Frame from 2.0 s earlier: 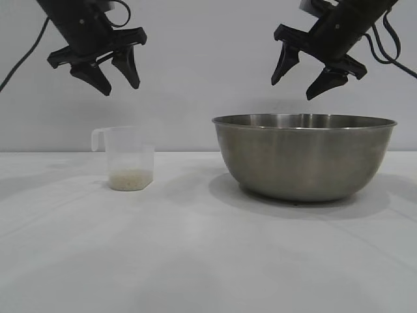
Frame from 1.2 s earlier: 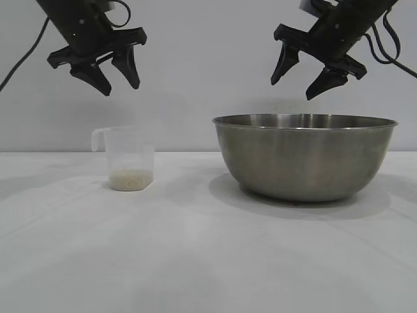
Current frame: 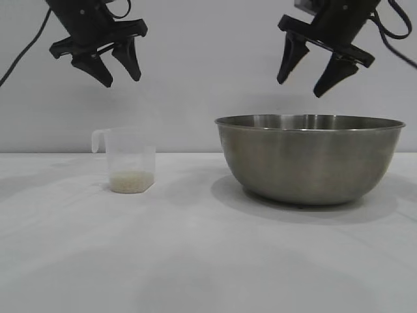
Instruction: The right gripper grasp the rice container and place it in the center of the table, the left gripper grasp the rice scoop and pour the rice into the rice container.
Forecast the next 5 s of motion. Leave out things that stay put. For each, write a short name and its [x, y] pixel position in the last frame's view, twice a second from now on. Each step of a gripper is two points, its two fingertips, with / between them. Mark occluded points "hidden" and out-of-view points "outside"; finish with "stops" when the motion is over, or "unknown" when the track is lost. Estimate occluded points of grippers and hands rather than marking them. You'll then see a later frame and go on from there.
large steel bowl: [309, 159] [309, 159] [309, 159] [306, 159] [304, 158] [299, 156] [297, 156] [297, 156] [293, 156] [282, 156] [272, 156]
right gripper: [280, 82]/[317, 96] [304, 68]/[344, 80] [318, 70]/[360, 82] [333, 72]/[375, 81] [350, 84]/[395, 93] [356, 98]/[404, 108] [354, 116]/[399, 126] [360, 133]/[387, 139] [367, 134]/[375, 135] [354, 133]/[362, 134] [339, 128]/[356, 132]

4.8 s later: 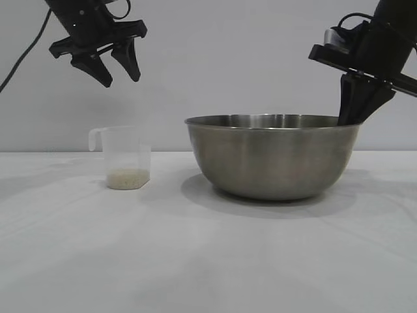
left gripper: [108, 85]/[137, 80] [108, 85]/[137, 80] [108, 85]/[137, 80] [108, 86]/[137, 81] [108, 87]/[137, 82] [108, 88]/[137, 82] [108, 88]/[136, 82] [108, 88]/[136, 83] [107, 88]/[135, 83] [106, 78]/[133, 74] [109, 55]/[137, 49]
right gripper: [344, 131]/[352, 132] [333, 123]/[362, 131] [333, 103]/[380, 113] outside outside outside outside outside outside outside outside

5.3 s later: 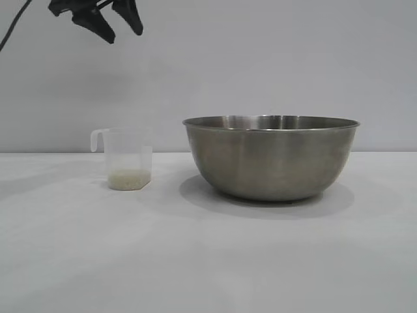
left gripper: [112, 42]/[140, 34] [132, 43]/[158, 26] outside outside outside outside outside outside [93, 20]/[124, 22] [83, 58]/[113, 61] [78, 94]/[101, 99]

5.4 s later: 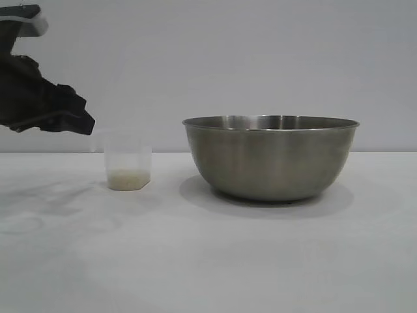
clear plastic measuring cup: [127, 158] [127, 158] [127, 158] [127, 158] [127, 158] [127, 158] [127, 158] [124, 158] [121, 159] [122, 152] [123, 125]
left gripper: [73, 123]/[91, 129] [59, 145]/[84, 149] [55, 173]/[79, 177] [64, 161]/[86, 165] [70, 151]/[91, 156] [76, 145]/[97, 151] [85, 146]/[103, 153] [99, 148]/[108, 157] [105, 149]/[110, 160] [107, 140]/[111, 152] [115, 107]/[115, 122]

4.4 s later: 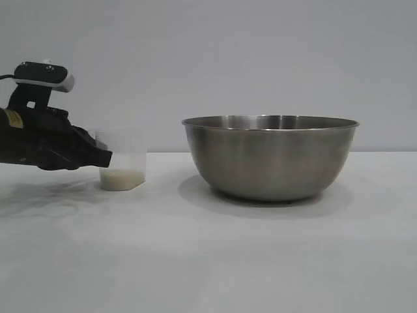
clear plastic measuring cup: [121, 159] [123, 132] [124, 106] [148, 93] [179, 84] [211, 75] [214, 90] [215, 96] [213, 69] [212, 43] [192, 52]
left gripper: [105, 149]/[110, 160] [112, 116]/[114, 131] [120, 84]/[117, 102] [151, 66]/[144, 81] [189, 54]/[178, 62] [227, 42]/[212, 44] [241, 57]/[229, 61] [249, 65]/[239, 71] [235, 40]/[222, 46] [221, 15]/[205, 21] [199, 26]/[190, 33]

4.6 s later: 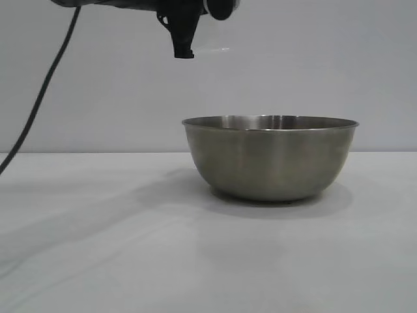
clear plastic measuring cup: [212, 37] [187, 56] [162, 75] [137, 94] [122, 125] [136, 157] [145, 158] stops
left gripper: [218, 10]/[202, 16] [194, 31]/[187, 38] [170, 51]/[172, 59] [146, 72]/[158, 81] [129, 110]/[143, 113] [133, 148]/[145, 154] [119, 145]/[145, 152] [117, 146]/[137, 154] [108, 158]/[123, 164] [103, 126]/[117, 130] [103, 26]/[118, 26]

